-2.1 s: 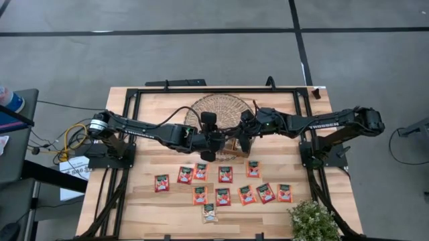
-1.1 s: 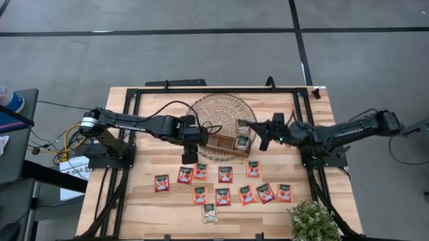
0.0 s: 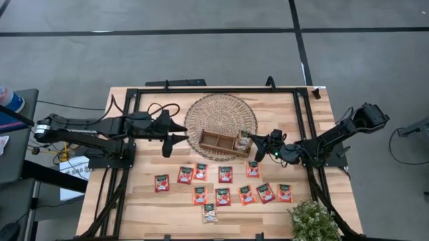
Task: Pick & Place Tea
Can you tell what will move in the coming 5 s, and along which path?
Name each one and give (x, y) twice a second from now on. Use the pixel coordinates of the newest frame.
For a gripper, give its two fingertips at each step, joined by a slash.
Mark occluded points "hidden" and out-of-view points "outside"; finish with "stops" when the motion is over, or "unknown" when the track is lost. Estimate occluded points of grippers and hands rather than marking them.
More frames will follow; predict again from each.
robot's left gripper: (188, 130)/(189, 137) (189, 137)/(190, 143) (187, 139)/(188, 144) (187, 139)/(188, 145) (188, 140)/(188, 146) (188, 141)/(188, 148) (187, 150)/(186, 156) (181, 168)/(179, 173) (183, 161)/(182, 167) (177, 173)/(175, 178) (174, 172)/(173, 177)
robot's right gripper: (250, 136)/(250, 136) (246, 138)/(246, 138) (247, 137)/(247, 137) (247, 137)/(247, 137) (247, 140)/(247, 140) (246, 140)/(248, 138) (248, 140)/(249, 138) (249, 160)/(249, 157) (238, 189)/(237, 185) (218, 202)/(218, 199) (215, 210)/(214, 206)

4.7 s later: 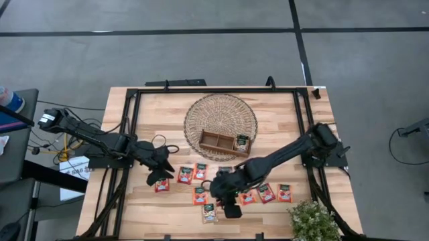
robot's left gripper: (175, 172)/(174, 178) (174, 172)/(173, 177) (174, 172)/(173, 177) (174, 170)/(173, 176) (174, 170)/(174, 176) (176, 173)/(174, 179) (177, 173)/(176, 178) (187, 171)/(185, 178) (206, 185)/(208, 191) (210, 193)/(212, 199) (206, 198)/(208, 207)
robot's right gripper: (218, 205)/(217, 202) (211, 211)/(210, 207) (214, 208)/(213, 204) (212, 207)/(211, 199) (213, 204)/(212, 197) (201, 194)/(200, 189) (224, 158)/(224, 154) (241, 163)/(241, 159) (261, 150)/(261, 147) (271, 155)/(270, 152) (272, 156)/(271, 153)

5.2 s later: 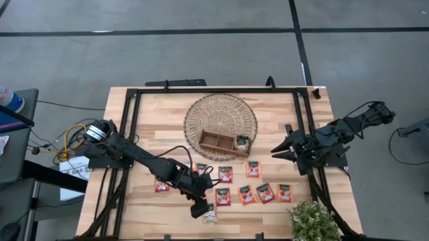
robot's left gripper: (206, 197)/(209, 208) (205, 197)/(209, 211) (206, 196)/(209, 212) (209, 194)/(213, 209) (205, 196)/(209, 211) (207, 196)/(210, 211) (208, 194)/(212, 209) (208, 193)/(211, 208) (212, 188)/(213, 204) (215, 189)/(215, 205) (212, 192)/(212, 208)

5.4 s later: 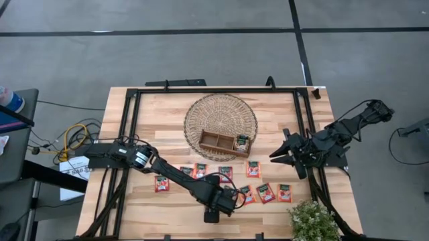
robot's left gripper: (213, 194)/(213, 204) (217, 198)/(217, 199) (213, 198)/(213, 198) (223, 178)/(223, 178) (238, 165)/(238, 165) (239, 159)/(239, 159) (239, 160)/(239, 160) (239, 159)/(239, 159) (236, 154)/(236, 154) (237, 159)/(237, 159) (236, 163)/(236, 163)
robot's right gripper: (270, 161)/(269, 158) (270, 161)/(269, 158) (270, 161)/(269, 158) (265, 165)/(264, 162) (251, 171)/(250, 164) (243, 169)/(241, 160) (241, 164)/(240, 162) (241, 163)/(241, 163) (240, 160)/(240, 160) (240, 163)/(240, 163) (242, 167)/(241, 161)

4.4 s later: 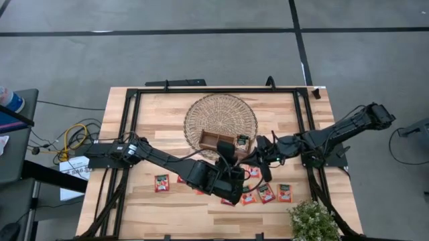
beige tea bag: hidden hidden hidden hidden hidden hidden hidden hidden hidden (238, 149) (245, 141)
robot's left gripper: (237, 158)/(237, 158) (236, 162)/(236, 162) (236, 164)/(236, 164) (236, 164)/(236, 164) (238, 161)/(238, 161) (241, 162)/(241, 162) (240, 162)/(240, 162) (238, 158)/(238, 158) (234, 150)/(234, 150) (217, 148)/(217, 148) (210, 134)/(210, 135)
robot's right gripper: (240, 162)/(240, 162) (242, 167)/(241, 162) (241, 165)/(240, 158) (241, 167)/(240, 160) (241, 167)/(240, 160) (236, 168)/(236, 164) (235, 167)/(235, 167) (235, 165)/(235, 164) (235, 164)/(235, 164) (234, 156)/(235, 156) (242, 141)/(242, 140)

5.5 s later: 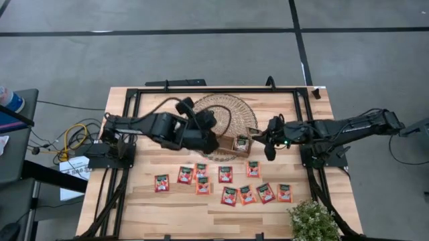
beige tea bag: (253, 132) (261, 131) (255, 133) (240, 138) stops
robot's left gripper: (210, 118)/(210, 118) (225, 142)/(225, 142) (206, 137)/(206, 137) (203, 141)/(203, 141) (203, 144)/(203, 144) (203, 145)/(203, 145) stops
robot's right gripper: (252, 137)/(252, 137) (264, 139)/(264, 138) (246, 139)/(246, 139) (236, 143)/(236, 143) (238, 144)/(239, 144) (239, 144)/(240, 143) stops

